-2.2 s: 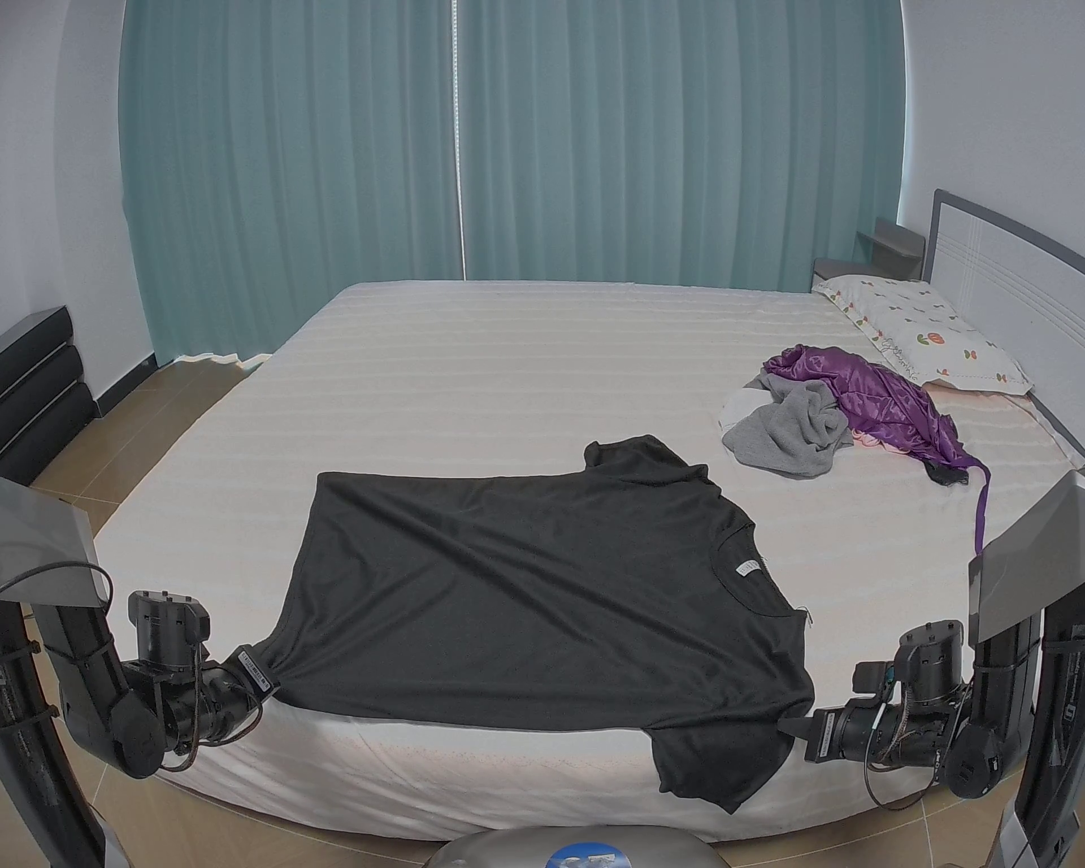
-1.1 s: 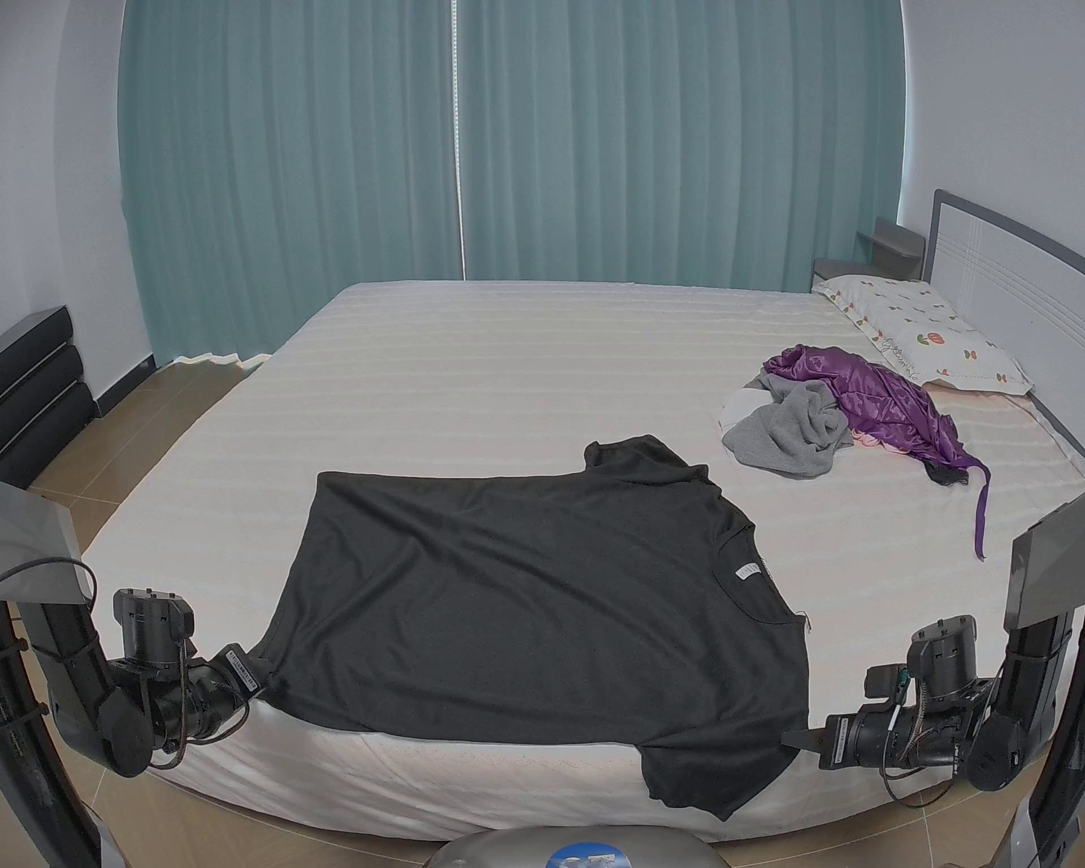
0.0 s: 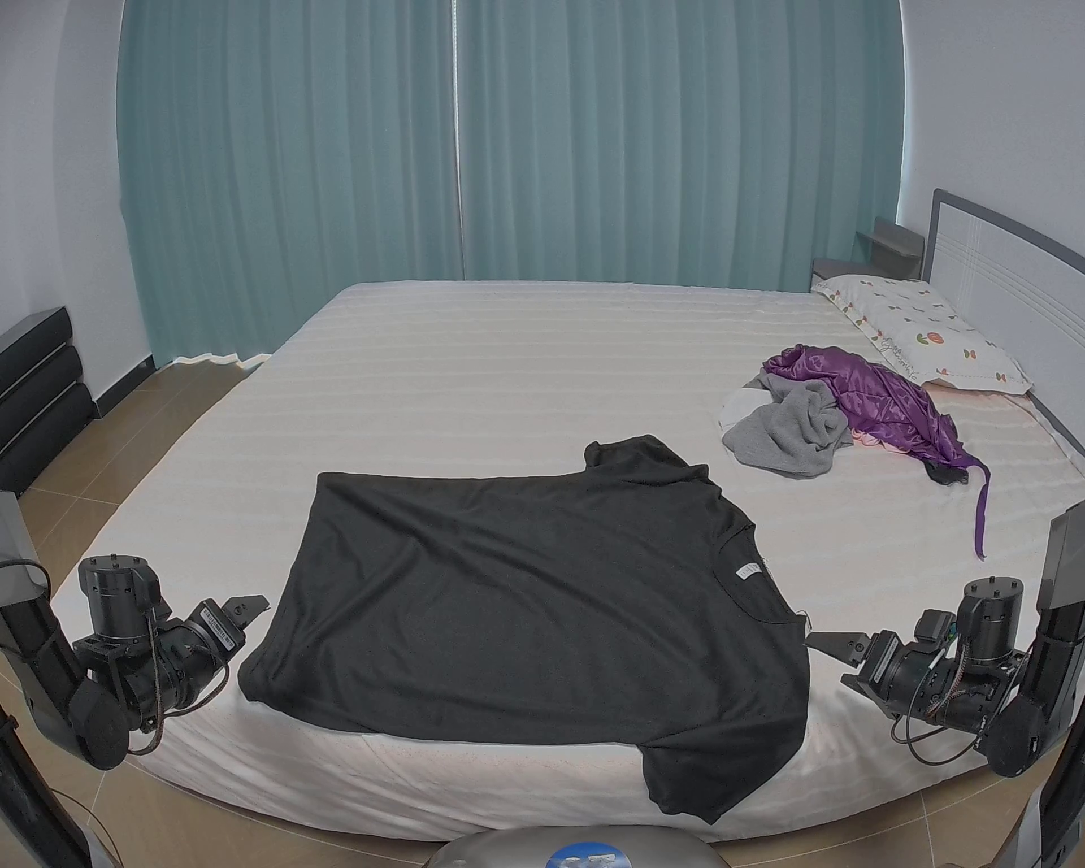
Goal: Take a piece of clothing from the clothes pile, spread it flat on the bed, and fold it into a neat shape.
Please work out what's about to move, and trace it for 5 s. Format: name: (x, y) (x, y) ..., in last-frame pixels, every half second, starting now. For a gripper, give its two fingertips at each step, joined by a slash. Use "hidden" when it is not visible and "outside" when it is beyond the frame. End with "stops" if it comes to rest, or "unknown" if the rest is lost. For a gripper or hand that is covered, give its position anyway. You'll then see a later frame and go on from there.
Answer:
black T-shirt: (553, 617) (592, 620) (592, 639) (591, 651) (591, 659) (590, 666) stops
robot's left gripper: (216, 650)/(261, 601) (219, 648)/(261, 595) (227, 652)/(268, 600) (233, 651)/(271, 596) (237, 644)/(275, 589) (267, 579)/(303, 523) (318, 504)/(354, 454) (332, 509)/(370, 465) (331, 516)/(365, 476) (342, 499)/(344, 496) (338, 491)/(341, 488)
robot's right gripper: (809, 641)/(844, 679) (809, 641)/(844, 679) (811, 640)/(845, 680) (809, 643)/(843, 684) (807, 646)/(841, 686) (806, 646)/(840, 686) (805, 647)/(838, 688) (794, 656)/(829, 695) (790, 662)/(826, 701) (790, 647)/(825, 686) (761, 537)/(798, 579)

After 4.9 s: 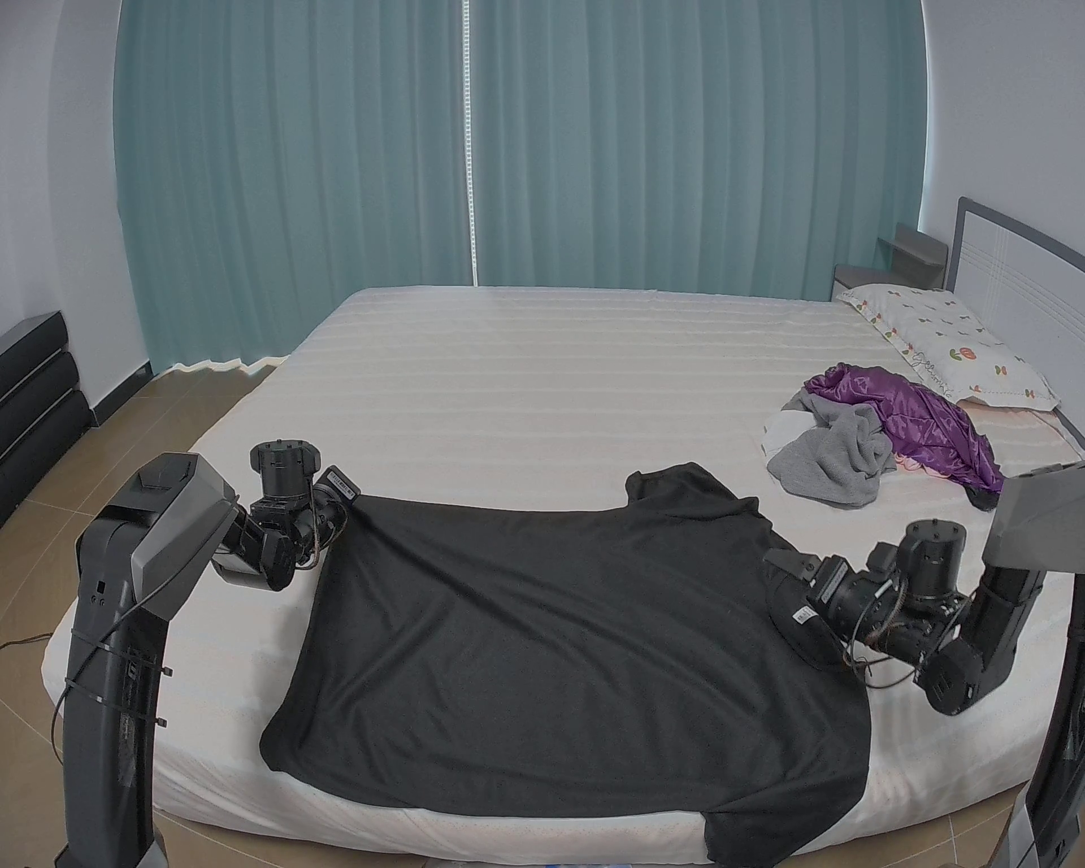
black T-shirt: (588, 668) (588, 668) (588, 668) (588, 668) (588, 666) (589, 653) (590, 638) (590, 636) (590, 644) (588, 649) (588, 653)
robot's right gripper: (770, 558)/(806, 600) (732, 476)/(776, 516) (726, 474)/(772, 507) (725, 480)/(766, 509) (751, 483)/(754, 485) (767, 453)/(769, 455) (779, 421)/(781, 424) (772, 431)/(775, 433) (766, 453)/(769, 455) (764, 466)/(766, 468) (746, 459)/(781, 485)

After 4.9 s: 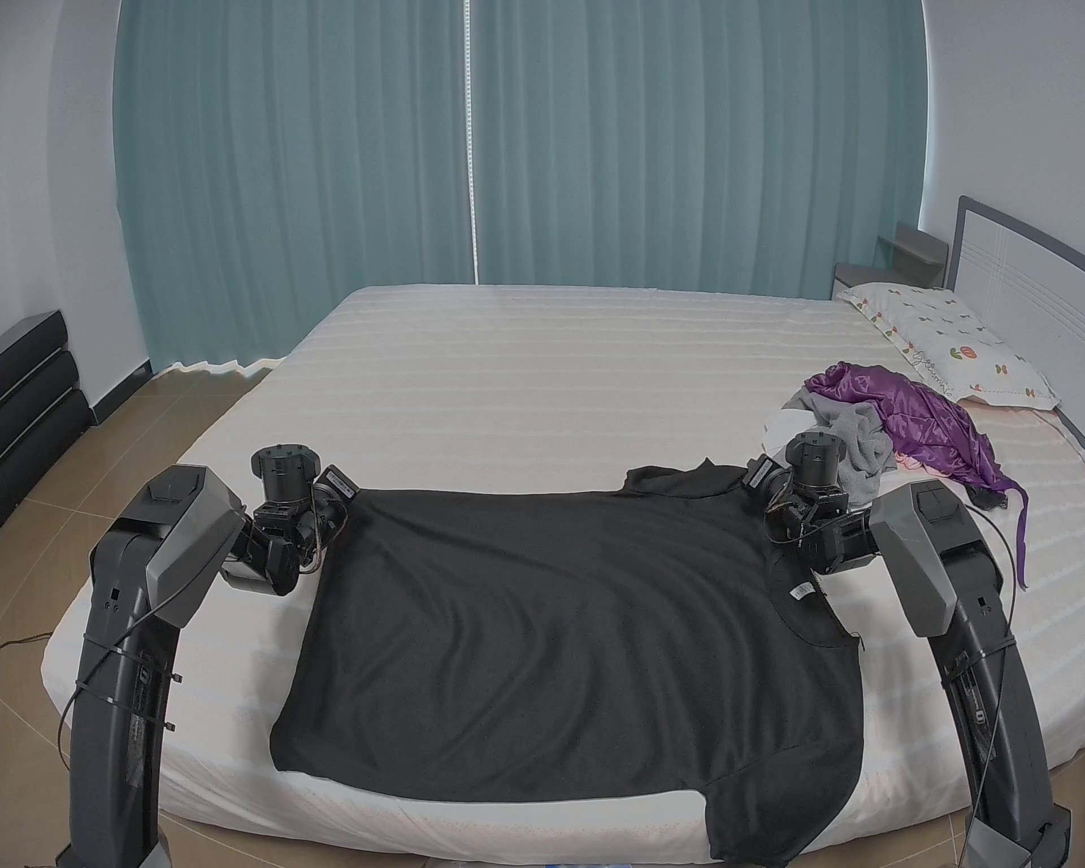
black T-shirt: (588, 653) (588, 653) (588, 653) (588, 653) (588, 635) (592, 629) (570, 632) stops
robot's left gripper: (337, 489)/(342, 483) (316, 509)/(351, 461) (297, 510)/(333, 457) (275, 588)/(312, 528) (272, 653)/(307, 588) (271, 652)/(306, 588) (268, 650)/(304, 586) (260, 672)/(304, 619) (256, 711)/(307, 670) (270, 714)/(283, 705) (262, 725)/(265, 723)
robot's right gripper: (755, 465)/(773, 479) (755, 444)/(798, 479) (775, 484)/(819, 523) (805, 566)/(845, 610) (814, 625)/(847, 671) (813, 633)/(846, 678) (812, 634)/(845, 680) (810, 640)/(844, 685) (810, 644)/(844, 689) (810, 644)/(844, 690) (808, 656)/(844, 699)

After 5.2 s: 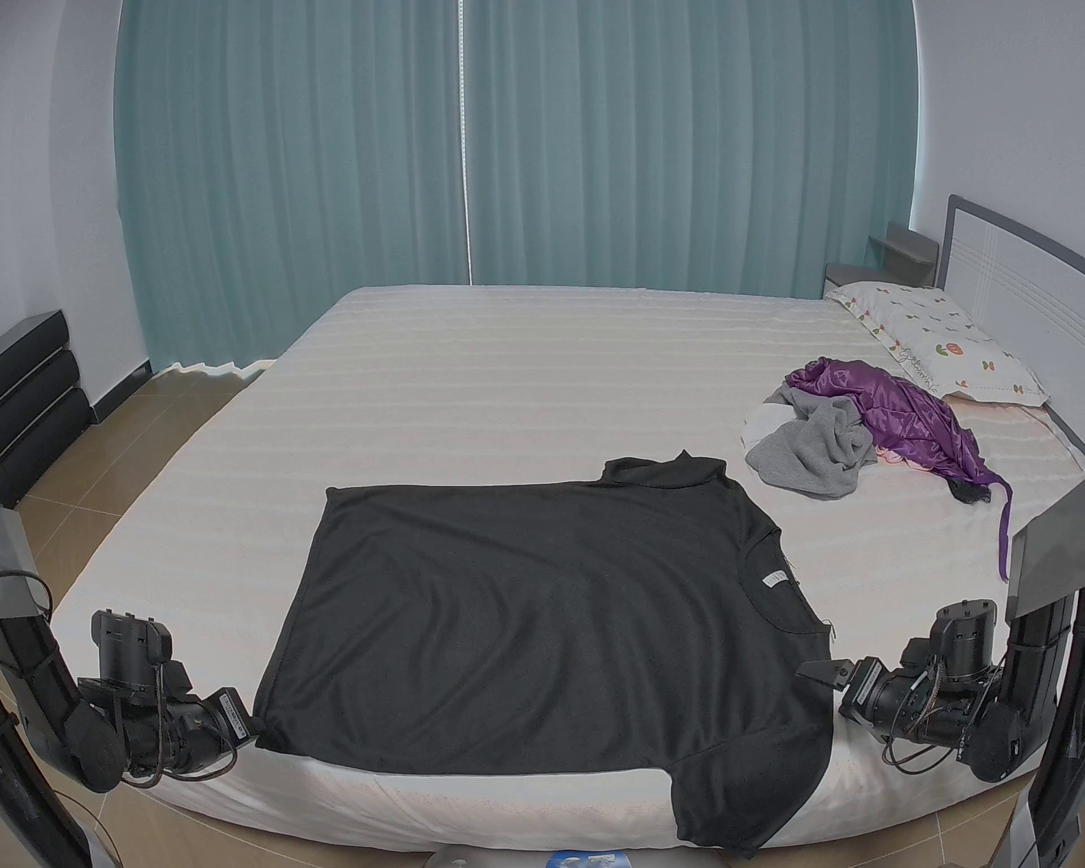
robot's left gripper: (259, 725)/(262, 723) (259, 725)/(262, 724) (260, 728)/(264, 726) (244, 742)/(286, 715) (260, 755)/(311, 722) (274, 752)/(321, 711) (278, 730)/(282, 727) (279, 729)/(282, 726) (272, 736)/(291, 719) (266, 746)/(314, 705) (275, 737)/(321, 693)
robot's right gripper: (803, 670)/(842, 709) (812, 697)/(822, 706) (836, 686)/(838, 687) stops

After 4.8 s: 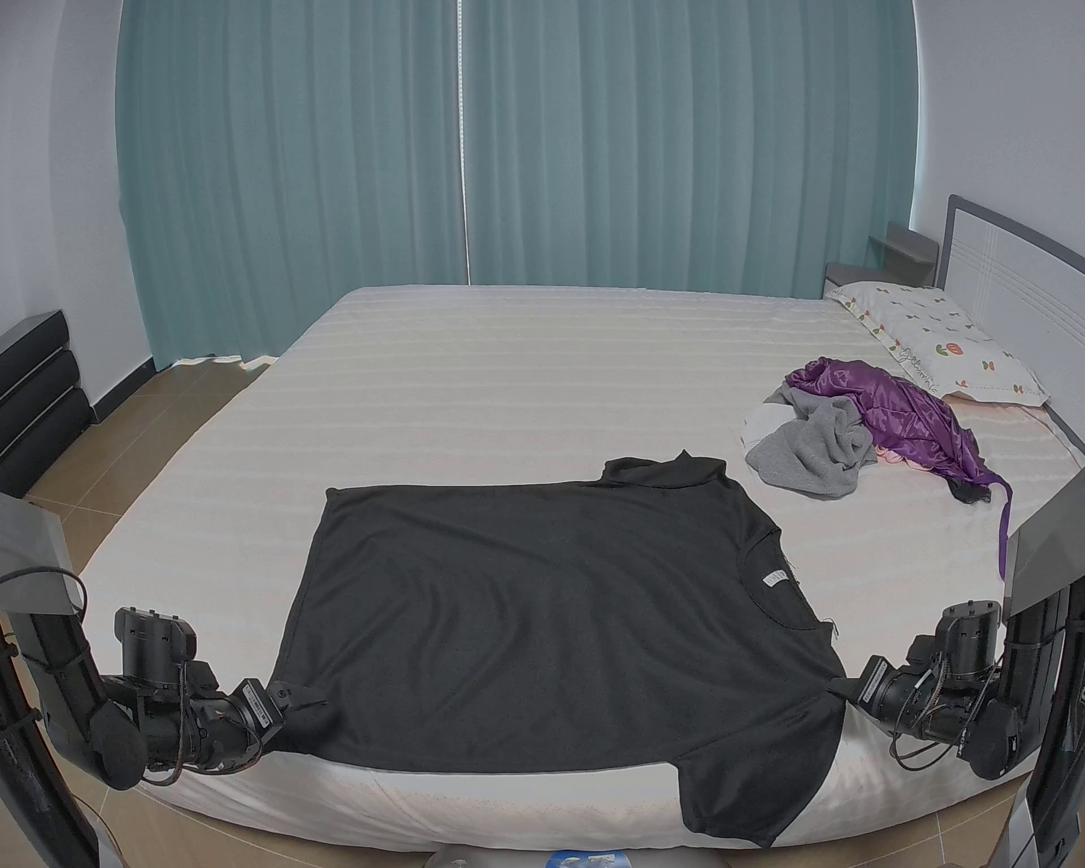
robot's left gripper: (275, 741)/(321, 697) (274, 741)/(320, 697) (284, 725)/(292, 717) (281, 710)/(284, 707) (281, 704)/(284, 702) (278, 713)/(281, 709) stops
robot's right gripper: (833, 685)/(836, 687) (833, 686)/(835, 688) (833, 686)/(835, 687) (832, 677)/(834, 678) (812, 620)/(814, 622) (791, 613)/(826, 645) (810, 660)/(846, 680) (778, 697)/(817, 712) (775, 682)/(810, 700) (811, 695)/(813, 696) (823, 718)/(825, 719)

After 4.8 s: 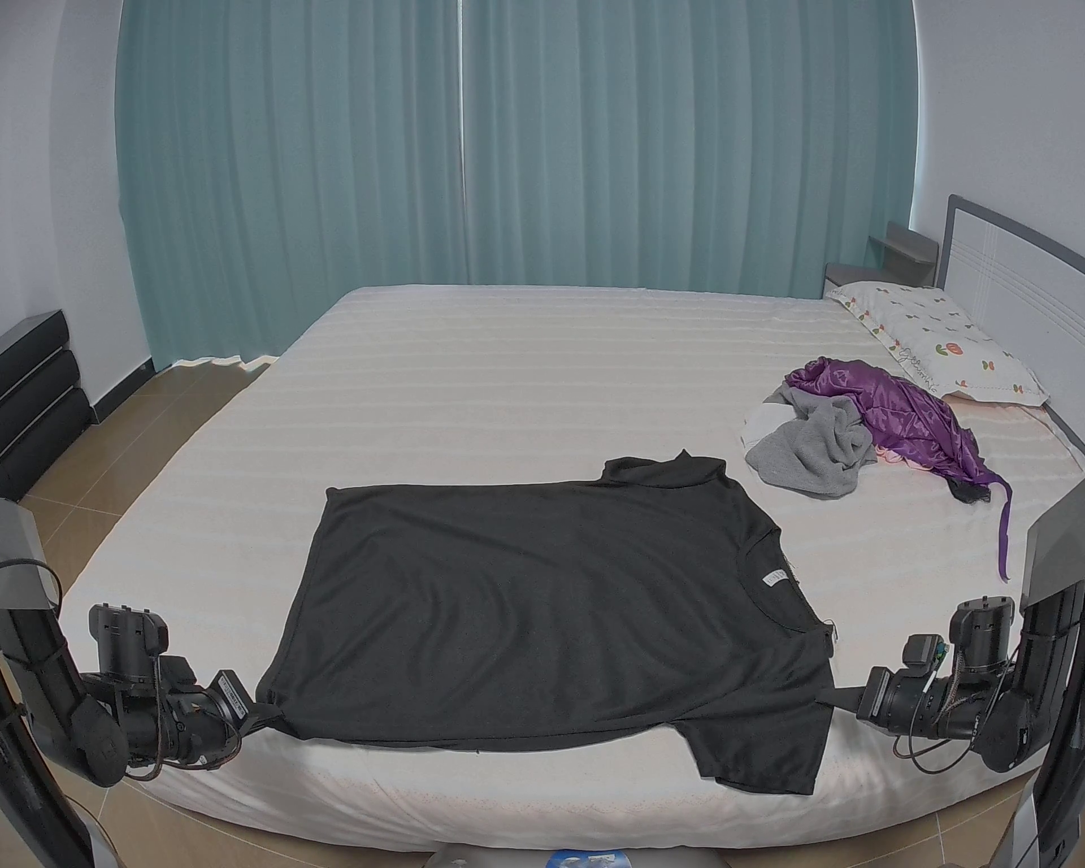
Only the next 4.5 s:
black T-shirt: (561, 614) (563, 619) (564, 632) (565, 646) (566, 651) (567, 641) (568, 631) (567, 624) stops
robot's left gripper: (276, 714)/(279, 711) (261, 713)/(263, 711) (251, 713)/(254, 711) (243, 736)/(247, 734) (235, 769)/(239, 768) (225, 772)/(229, 771) (218, 683)/(222, 682) (232, 636)/(236, 635) (251, 626)/(255, 624) (255, 629)/(258, 627)
robot's right gripper: (820, 695)/(822, 696) (833, 735)/(835, 736) (851, 736)/(853, 737) (863, 764)/(866, 764) (875, 777)/(877, 776) (884, 773)/(886, 773) (888, 698)/(891, 698) (868, 659)/(871, 659) (837, 621)/(839, 621) (842, 615)/(845, 616)

